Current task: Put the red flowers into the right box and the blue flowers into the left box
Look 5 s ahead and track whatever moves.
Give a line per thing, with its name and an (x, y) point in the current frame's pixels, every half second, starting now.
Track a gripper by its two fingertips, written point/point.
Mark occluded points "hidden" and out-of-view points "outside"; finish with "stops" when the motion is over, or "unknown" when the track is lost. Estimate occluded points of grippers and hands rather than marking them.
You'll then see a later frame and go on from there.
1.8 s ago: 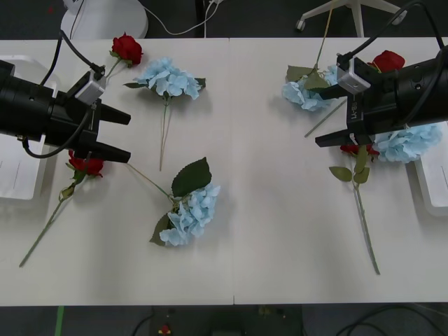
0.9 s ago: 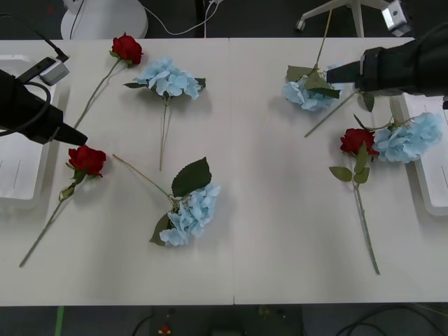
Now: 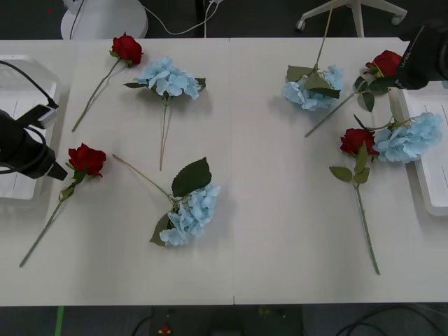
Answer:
red rose: (71, 188) (71, 188) (71, 188) (71, 188) (80, 181) (113, 157) (160, 120) (206, 82) (237, 58) (245, 53) (247, 52)
blue hydrangea: (404, 133) (404, 133) (402, 135) (401, 136) (400, 136) (398, 139) (391, 147) (384, 154) (383, 162) (391, 172) (391, 183)
red rose: (357, 176) (357, 176) (357, 176) (357, 176) (357, 176) (356, 177) (352, 179) (349, 181) stops
robot's left gripper: (62, 174)/(29, 161) (75, 189)/(43, 175) (79, 202)/(48, 187) (82, 215)/(55, 204) (71, 201)/(70, 201) (105, 171)/(105, 171) (163, 136)/(163, 136) (213, 106)/(213, 106) (255, 80)/(254, 80) stops
robot's right gripper: (401, 40)/(381, 80) (423, 64)/(398, 94) (437, 97)/(410, 121) (427, 80)/(398, 100) (409, 94)/(380, 111) (405, 109)/(377, 125) (396, 123)/(371, 135) (376, 136)/(375, 136) (370, 147)/(370, 148) (377, 152)/(374, 157) (370, 162)/(385, 191)

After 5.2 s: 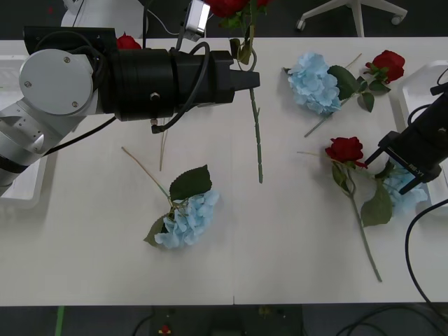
red rose: (247, 52) (247, 52) (247, 52) (247, 52) (247, 52) (247, 52) (258, 53) (284, 53) (310, 54) (326, 55) hidden
robot's left gripper: (256, 78)/(256, 79) (256, 78)/(256, 78) (256, 78)/(256, 78) (256, 78)/(256, 78) (256, 78)/(256, 78) (256, 78)/(256, 78) (259, 77)/(253, 79) (270, 72)/(244, 83) (253, 74)/(228, 84) (179, 70)/(156, 82) (91, 73)/(62, 84)
robot's right gripper: (369, 165)/(397, 191) (382, 128)/(415, 132) (359, 142)/(374, 138) (323, 140)/(329, 133) (268, 160)/(275, 150) (241, 165)/(245, 161) (242, 162)/(242, 162) (242, 161)/(242, 161) (266, 156)/(266, 156) (403, 140)/(403, 140) outside

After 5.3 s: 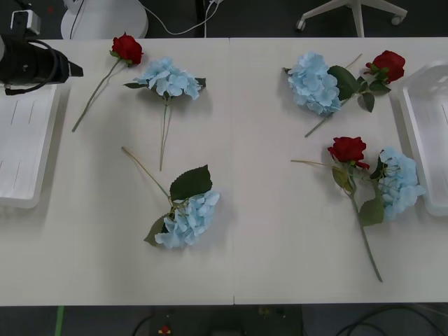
red rose: hidden (447, 87) (446, 107) hidden hidden hidden hidden hidden (444, 112) (444, 112) hidden
red rose: (113, 71) (113, 71) (113, 71) (113, 71) (113, 71) (113, 71) (114, 73) (116, 76) (117, 88) (118, 104) (118, 104)
robot's left gripper: (78, 72)/(43, 76) (105, 92)/(69, 88) (97, 99)/(61, 99) (102, 93)/(67, 98) (101, 110)/(68, 115) (106, 119)/(74, 126) (94, 122)/(84, 125) (89, 127)/(89, 127) (103, 149)/(103, 149) (41, 178)/(41, 178) (62, 144)/(40, 146)
robot's right gripper: outside outside outside outside (393, 121)/(426, 153) (355, 131)/(374, 168) (356, 152)/(377, 186) (356, 164)/(375, 196) (355, 168)/(372, 199) (363, 181)/(366, 186) (378, 165)/(380, 167)

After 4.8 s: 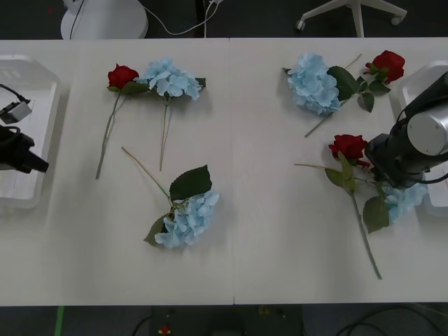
red rose: (118, 104) (118, 104) (118, 104) (118, 104) (118, 104) (118, 104) (115, 102) (112, 86) (144, 76) (185, 68) (225, 61)
blue hydrangea: (389, 190) (389, 190) (389, 190) (389, 190) (391, 190) (392, 189) (397, 183) (392, 156) (376, 146) (358, 143) (340, 139)
red rose: (350, 181) (350, 181) (350, 181) (350, 181) (350, 181) (350, 181) (350, 181) (352, 181) (350, 182) (346, 185) (342, 187)
robot's left gripper: (46, 168)/(33, 170) (71, 125)/(40, 125) (112, 106)/(78, 105) (127, 110)/(95, 112) (122, 122)/(89, 124) (118, 129)/(94, 129) (106, 128)/(105, 128) (101, 113)/(101, 113) (109, 75)/(109, 75) (165, 98)/(165, 98) (219, 87)/(219, 87)
robot's right gripper: (375, 172)/(375, 172) (365, 163)/(381, 180) (354, 147)/(369, 182) (360, 159)/(373, 193) (368, 165)/(379, 199) (372, 180)/(374, 185) (376, 183)/(376, 183) (381, 164)/(382, 164) (366, 137)/(366, 137) (332, 106)/(332, 106) (349, 138)/(349, 138)

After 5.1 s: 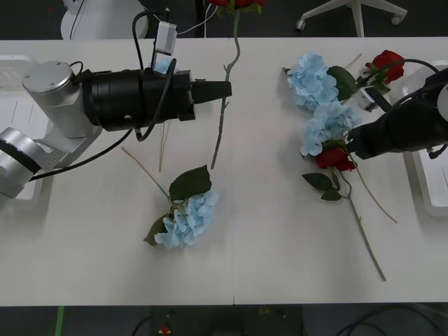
red rose: (233, 60) (251, 60) (262, 60) (262, 60) (263, 60) (263, 61) (264, 58) (267, 57) (316, 53) hidden hidden
blue hydrangea: (336, 139) (348, 136) (356, 134) stops
robot's left gripper: (229, 87)/(228, 87) (261, 83)/(261, 83) (264, 80)/(264, 80) (264, 80)/(264, 80) (265, 81)/(264, 81) (265, 82)/(265, 82) (268, 83)/(263, 82) (270, 83)/(261, 81) (260, 81)/(252, 81) (172, 72)/(165, 73) (103, 68)/(96, 71)
robot's right gripper: (349, 147)/(349, 147) (345, 163)/(363, 159) (338, 153)/(347, 148) (297, 163)/(303, 153) (256, 156)/(263, 150) (246, 151)/(247, 151) (246, 150)/(246, 150) (247, 149)/(247, 149) (297, 143)/(297, 143) (441, 140)/(442, 140) outside

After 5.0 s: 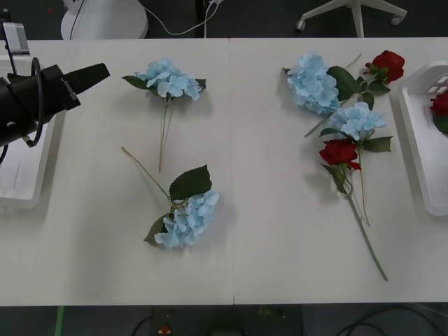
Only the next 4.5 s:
robot's left gripper: (103, 68)/(96, 71) (99, 72)/(88, 72) (60, 53)/(56, 65) (65, 52)/(53, 67) (89, 81)/(73, 76) (64, 93)/(42, 68) (52, 67)/(5, 50) (71, 102)/(35, 73) (70, 139)/(70, 93) (79, 156)/(95, 115)
robot's right gripper: outside outside outside outside (392, 166)/(427, 151) (363, 167)/(398, 159) (350, 166)/(384, 160) (358, 165)/(369, 164) (359, 165)/(364, 164) (347, 165)/(369, 163)

